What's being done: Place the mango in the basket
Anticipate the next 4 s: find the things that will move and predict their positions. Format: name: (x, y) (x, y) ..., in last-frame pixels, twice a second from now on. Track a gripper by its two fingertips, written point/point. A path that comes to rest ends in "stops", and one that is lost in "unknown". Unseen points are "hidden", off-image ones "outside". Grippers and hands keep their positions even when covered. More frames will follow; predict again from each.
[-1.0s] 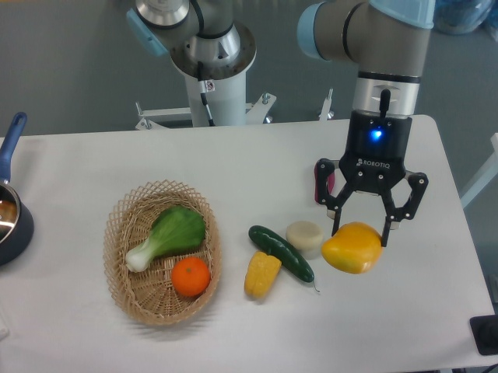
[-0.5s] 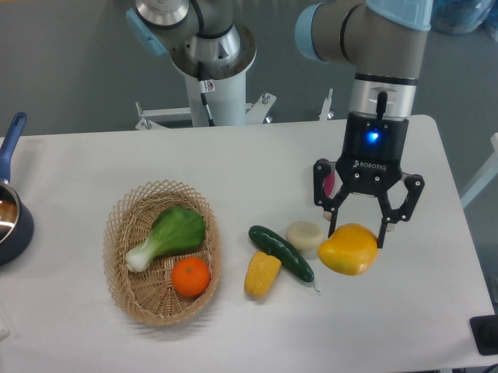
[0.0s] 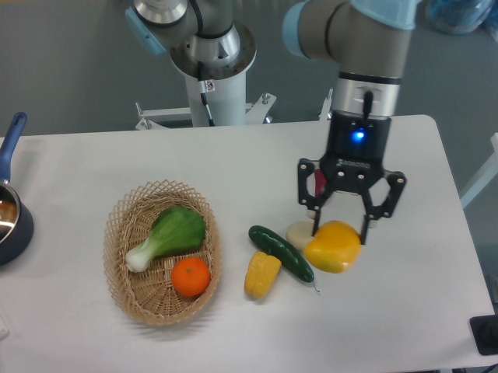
yellow mango: (332, 246) (254, 246) (184, 250) (161, 249) (159, 247) (161, 248) (158, 260) stops
gripper: (366, 242)/(325, 237) (282, 242)/(248, 235) (210, 250)/(182, 241) (195, 251)/(172, 239) (195, 247)/(173, 235) (199, 247)/(172, 233) (206, 250)/(170, 230) (218, 251)/(176, 234) (319, 223)/(264, 218)

